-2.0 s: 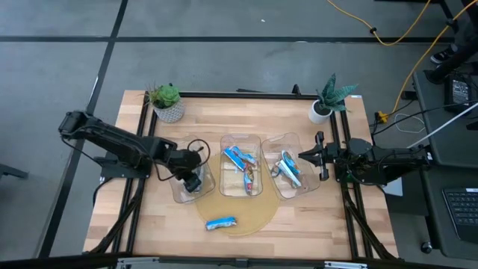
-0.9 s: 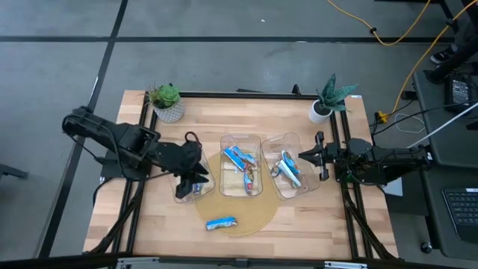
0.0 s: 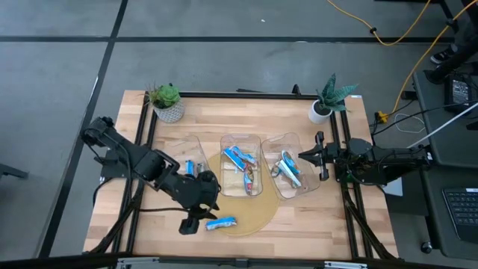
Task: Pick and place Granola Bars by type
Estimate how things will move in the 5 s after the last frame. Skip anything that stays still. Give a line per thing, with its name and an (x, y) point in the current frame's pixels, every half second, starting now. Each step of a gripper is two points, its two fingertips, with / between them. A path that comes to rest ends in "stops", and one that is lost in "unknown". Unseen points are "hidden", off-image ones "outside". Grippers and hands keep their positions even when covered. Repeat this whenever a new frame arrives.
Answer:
robot's left gripper: (219, 210)/(217, 218) (223, 225)/(222, 232) (226, 222)/(227, 228) (227, 220)/(229, 229) (224, 218)/(228, 229) (223, 214)/(227, 225) (222, 216)/(225, 222) (226, 223)/(226, 224) (239, 231)/(239, 231) (256, 221)/(256, 222) (258, 198)/(258, 199)

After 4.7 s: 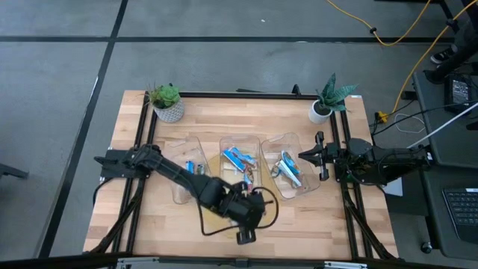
blue-wrapped granola bar: hidden hidden hidden (251, 167) (240, 178) (237, 180) stops
robot's left gripper: (256, 216)/(256, 217) (259, 190)/(259, 190) (258, 165)/(258, 165) (250, 171)/(249, 171) (241, 183)/(241, 183) (241, 184)/(241, 184) (241, 181)/(240, 186) (236, 159)/(235, 169) (188, 141)/(187, 147) (187, 143)/(186, 147) (192, 149)/(192, 152)

